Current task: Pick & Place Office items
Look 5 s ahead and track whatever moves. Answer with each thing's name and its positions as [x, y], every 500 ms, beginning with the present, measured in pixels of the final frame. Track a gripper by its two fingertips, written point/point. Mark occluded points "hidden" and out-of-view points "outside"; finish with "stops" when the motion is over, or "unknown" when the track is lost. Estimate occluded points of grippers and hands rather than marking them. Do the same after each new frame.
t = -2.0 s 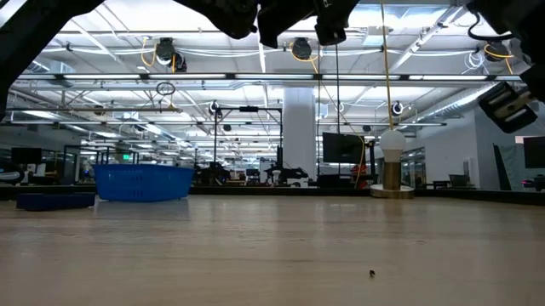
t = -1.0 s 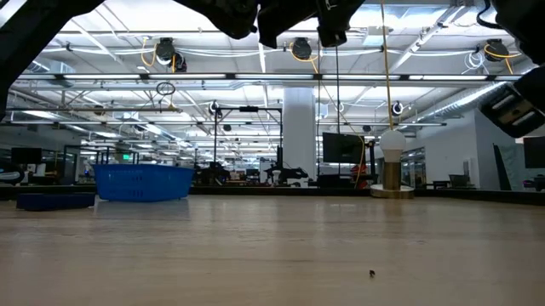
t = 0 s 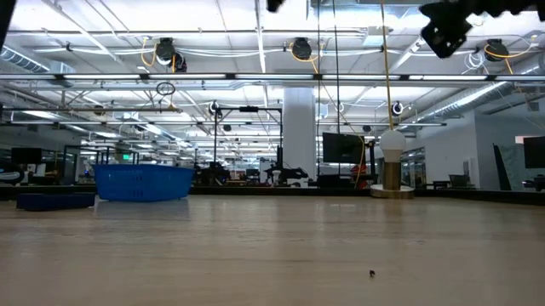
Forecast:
robot's left gripper: outside outside [143, 24]/outside [118, 14]/outside [80, 55]/[115, 42] [47, 83]/[80, 77] [36, 118]/[72, 111] [30, 155]/[74, 151] [29, 168]/[74, 170] [19, 181]/[66, 190] [29, 184]/[78, 192]
robot's right gripper: outside/[429, 2] outside/[373, 6] outside/[359, 13] outside/[355, 22] stops

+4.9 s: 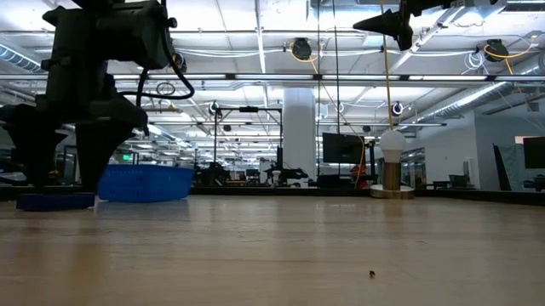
dark blue stapler: [55, 201] [55, 201] [55, 201] [55, 201] [56, 201] [61, 202] [83, 194] [133, 152] [183, 99] [175, 116] [169, 131]
robot's left gripper: [28, 184]/[78, 192] [29, 184]/[78, 191] [28, 187]/[73, 197] [29, 208]/[73, 219] [36, 213]/[84, 218] [48, 214]/[79, 217] [58, 212]/[75, 213] [133, 161]/[150, 157] [170, 106]/[184, 103] [162, 122]/[174, 122] [161, 135]/[172, 136]

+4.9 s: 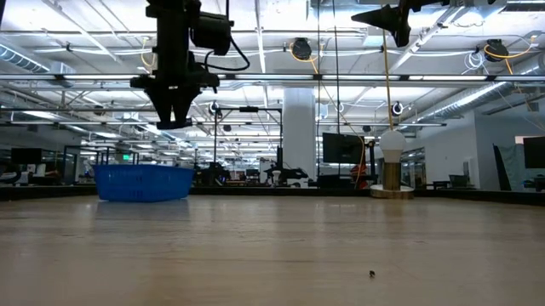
dark blue stapler: [174, 124] [152, 157] [147, 166] [145, 193] stops
robot's left gripper: [162, 128]/[173, 129] [138, 160]/[148, 162] [134, 169]/[144, 171] [127, 168]/[150, 172] [117, 152]/[143, 159] [163, 85]/[191, 76] [183, 44]/[204, 15] outside outside outside [47, 32]/outside
robot's right gripper: outside/[355, 18] outside/[355, 20] outside/[355, 20] outside/[355, 21] outside/[355, 21] [354, 1]/[357, 26] [354, 0]/[356, 25] [354, 0]/[356, 25] [355, 3]/[357, 29] [355, 8]/[359, 34] [354, 9]/[358, 35]

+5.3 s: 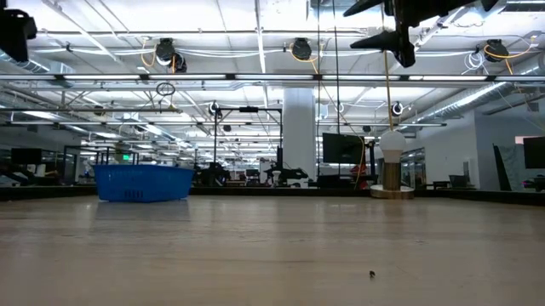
robot's left gripper: [26, 65]/[2, 13] outside outside outside outside outside outside outside outside outside outside
robot's right gripper: [349, 14]/[355, 41] [344, 24]/[351, 50] [344, 24]/[351, 50] [342, 14]/[347, 41] [340, 3]/[343, 31] [340, 3]/[343, 30] [340, 2]/[343, 29] [340, 1]/[343, 28] outside/[342, 27] outside/[341, 16] outside/[341, 15]

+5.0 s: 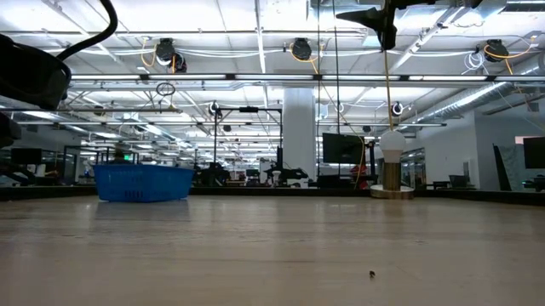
small purple and white box: hidden hidden hidden hidden hidden hidden hidden [114, 62] [214, 28] [263, 8] [271, 5]
robot's left gripper: outside outside outside outside outside outside outside [121, 85]/[122, 66] [220, 45]/[231, 26] [265, 26]/[273, 9] [280, 16]/[283, 1]
robot's right gripper: outside/[341, 15] outside/[341, 14] outside/[340, 13] outside/[340, 13] outside/[340, 13] outside/[340, 12] outside/[340, 13] outside/[340, 7] stops

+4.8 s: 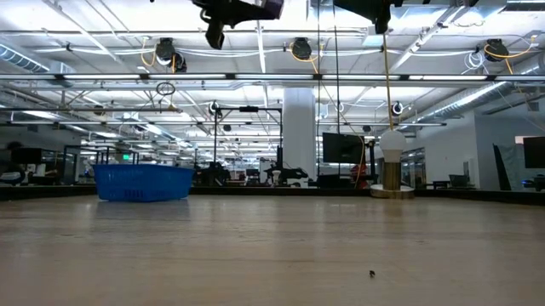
robot's left gripper: [274, 18]/[279, 3] [297, 5]/outside outside outside outside outside outside outside outside outside outside
robot's right gripper: outside/[339, 3] outside/[335, 11] outside/[332, 11] outside outside outside/[329, 3] outside/[318, 4] outside outside outside outside

